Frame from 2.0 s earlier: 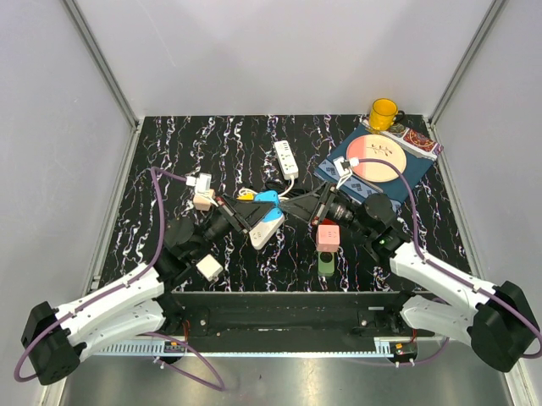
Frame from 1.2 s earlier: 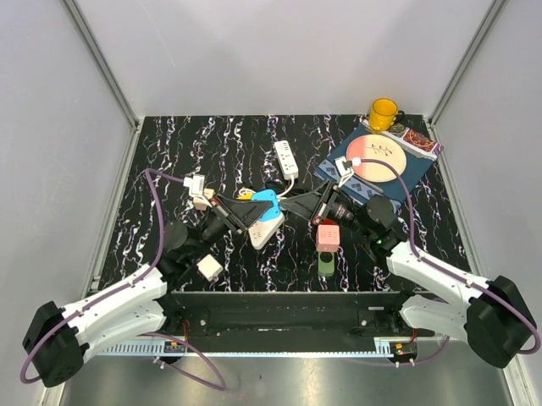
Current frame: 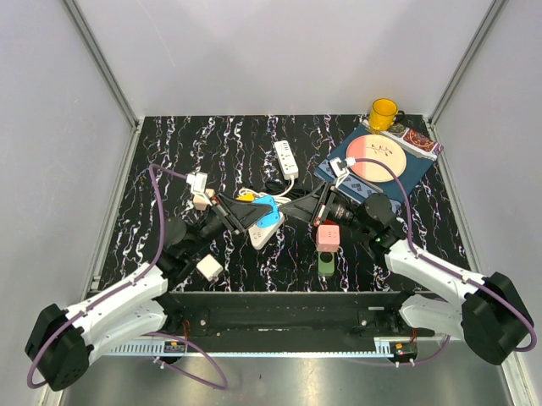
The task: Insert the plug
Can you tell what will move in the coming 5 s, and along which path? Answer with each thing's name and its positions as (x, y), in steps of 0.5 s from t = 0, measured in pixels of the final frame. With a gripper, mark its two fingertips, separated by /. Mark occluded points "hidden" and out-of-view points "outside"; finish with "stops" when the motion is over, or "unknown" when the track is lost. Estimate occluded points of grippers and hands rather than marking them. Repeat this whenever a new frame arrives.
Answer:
blue plug adapter: (266, 211) (268, 213) (268, 215) (268, 214) (268, 214) (257, 217) (239, 223) (228, 239) (229, 241) (234, 237) (237, 236)
white triangular power socket: (263, 226) (263, 226) (263, 226) (263, 226) (263, 226) (263, 226) (263, 226) (263, 226) (252, 228) stops
robot's left gripper: (270, 203)/(270, 204) (274, 205)/(274, 206) (275, 209)/(276, 210) (274, 208)/(274, 209) (274, 208)/(275, 208) (263, 209)/(264, 210) (241, 220)/(244, 219) (230, 238)/(234, 237) (231, 240)/(235, 240) (237, 235)/(241, 235) (241, 232)/(245, 232)
robot's right gripper: (280, 208)/(280, 208) (280, 210)/(280, 210) (280, 211)/(280, 211) (280, 210)/(280, 210) (280, 210)/(280, 210) (282, 207)/(289, 205) (278, 200)/(294, 196) (272, 220)/(287, 215) (266, 229)/(280, 226) (266, 216)/(280, 218) (267, 217)/(279, 219)

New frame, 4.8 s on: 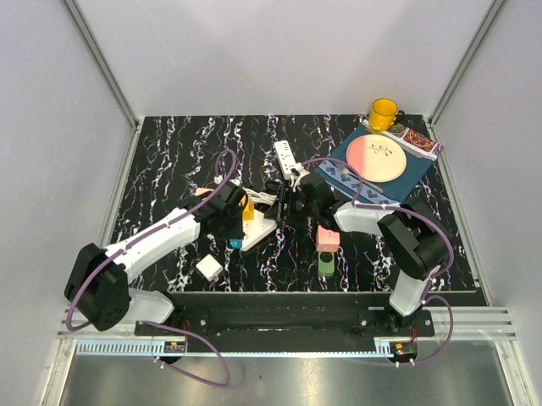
blue plug adapter: (235, 237) (240, 235) (241, 234) (243, 235) (244, 235) (245, 235) (245, 235) (245, 235) (244, 235) (234, 221) (230, 216)
white triangular power socket: (254, 228) (254, 228) (254, 228) (255, 229) (255, 229) (255, 229) (255, 229) (255, 229) (254, 230) (241, 215) (236, 210)
yellow cube adapter: (242, 207) (242, 207) (242, 207) hidden hidden hidden hidden (243, 209) (242, 209) (225, 199) (218, 195)
robot's left gripper: (239, 236)/(243, 236) (241, 234)/(246, 234) (243, 233)/(247, 233) (245, 236)/(249, 236) (246, 236)/(250, 236) (247, 238)/(251, 237) (240, 238)/(255, 236) (221, 213)/(250, 206) (177, 187)/(208, 179) (157, 192)/(189, 184) (156, 191)/(190, 184)
robot's right gripper: (266, 216)/(279, 217) (267, 220)/(279, 221) (268, 219)/(279, 220) (268, 220)/(277, 221) (270, 220)/(275, 221) (269, 220)/(275, 221) (270, 221)/(276, 222) (271, 213)/(282, 211) (256, 252)/(269, 246) (242, 199)/(256, 196) (265, 163)/(286, 160)

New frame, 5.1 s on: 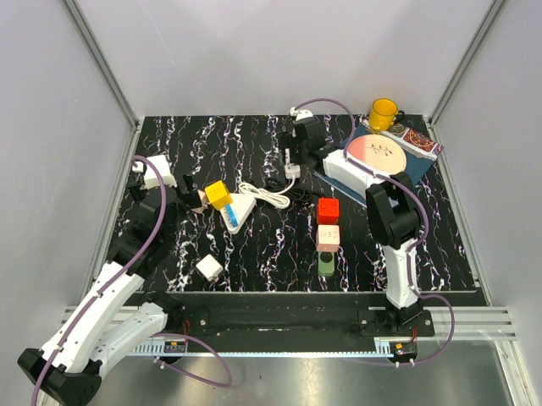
white corded power strip: (290, 159) (290, 158) (285, 158) (268, 175) (275, 215) (269, 224) (261, 224) (256, 226) (256, 227) (246, 214) (237, 204)
robot's left gripper: (156, 191)/(190, 184) (157, 192)/(190, 185) (157, 191)/(190, 184) (156, 192)/(190, 185) (156, 192)/(189, 185) (157, 192)/(190, 185) (173, 208)/(205, 203) (184, 233)/(213, 226) (182, 231)/(212, 224) (178, 224)/(208, 217) (149, 203)/(181, 194)
robot's right gripper: (279, 158)/(301, 155) (278, 166)/(297, 162) (286, 157)/(299, 153) (264, 198)/(276, 191) (275, 224)/(287, 220) (267, 238)/(278, 232) (265, 235)/(286, 225) (260, 234)/(280, 227) (240, 228)/(262, 224) (252, 226)/(260, 225) (221, 199)/(228, 198)

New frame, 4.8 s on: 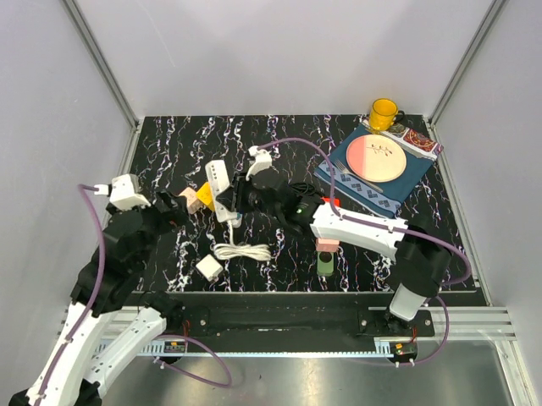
white corded power strip: (221, 191) (266, 229) (280, 237) (287, 242) stops
peach cube adapter: (191, 200) (191, 200) (191, 200) (191, 200) (191, 200) (191, 200) (200, 200) (210, 200) (219, 200) (238, 200) (253, 200)
robot's left gripper: (153, 205)/(185, 196) (165, 207)/(196, 202) (181, 210)/(211, 207) (181, 213)/(211, 208) (162, 212)/(189, 198) (169, 197)/(194, 184) (178, 204)/(194, 196) (173, 199)/(189, 191) (206, 200)/(221, 196) (240, 205)/(252, 199) (248, 204)/(259, 197)
robot's right gripper: (219, 197)/(227, 196) (269, 236)/(276, 238) (275, 240)/(287, 244) (274, 235)/(297, 240) (268, 232)/(294, 228) (272, 234)/(297, 227) (274, 237)/(298, 229) (273, 235)/(298, 227) (263, 224)/(285, 216) (247, 220)/(268, 208) (245, 212)/(263, 201)

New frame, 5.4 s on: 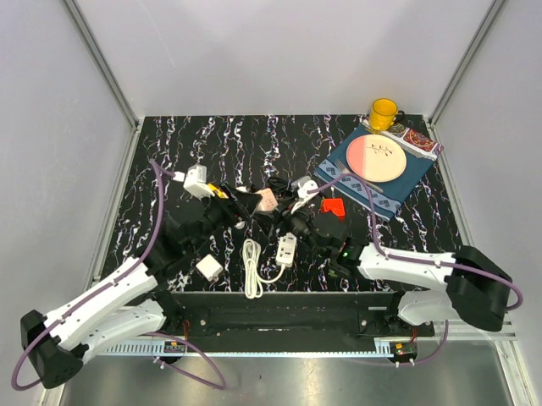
peach cube adapter: (266, 200) (274, 221) (272, 237) (268, 243) (268, 241) (269, 240) (276, 254) (290, 286) (300, 296) (300, 296) (291, 272)
robot's left gripper: (242, 199)/(260, 194) (237, 187)/(257, 212) (264, 218)/(263, 253) (269, 231)/(264, 259) (271, 232)/(266, 255) (273, 234)/(268, 256) (267, 238)/(267, 239) (264, 233)/(265, 237) (233, 206)/(251, 223) stops
robot's right gripper: (253, 212)/(268, 202) (268, 232)/(278, 214) (270, 258)/(272, 235) (266, 260)/(267, 238) (265, 260)/(267, 238) (264, 257)/(266, 235) (276, 267)/(279, 234) (272, 267)/(282, 242) (283, 290)/(302, 273) (288, 297)/(308, 286) (278, 266)/(293, 257)

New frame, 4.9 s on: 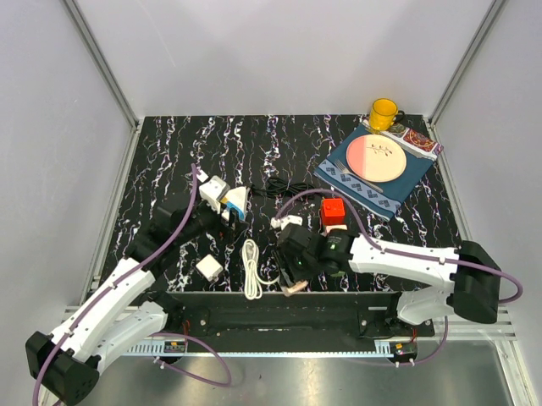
peach cube adapter: (293, 283) (285, 237) (277, 233) (272, 234) (270, 234) (267, 228) (262, 216) (255, 197) (255, 191) (258, 199) (260, 210)
robot's left gripper: (227, 206)/(249, 223) (236, 211)/(254, 231) (240, 210)/(260, 215) (260, 223)/(273, 223) (266, 228)/(277, 229) (265, 224)/(274, 224) (253, 216)/(259, 207) (245, 198)/(247, 188) (248, 198)/(250, 187) (241, 194)/(251, 186) (223, 172)/(245, 196)
robot's right gripper: (284, 281)/(298, 273) (283, 244)/(295, 229) (278, 240)/(282, 220) (274, 242)/(276, 222) (271, 243)/(272, 222) (265, 241)/(270, 215) (259, 226)/(278, 202) (250, 210)/(273, 194) (246, 200)/(269, 187) (247, 199)/(262, 188) (259, 217)/(270, 200)

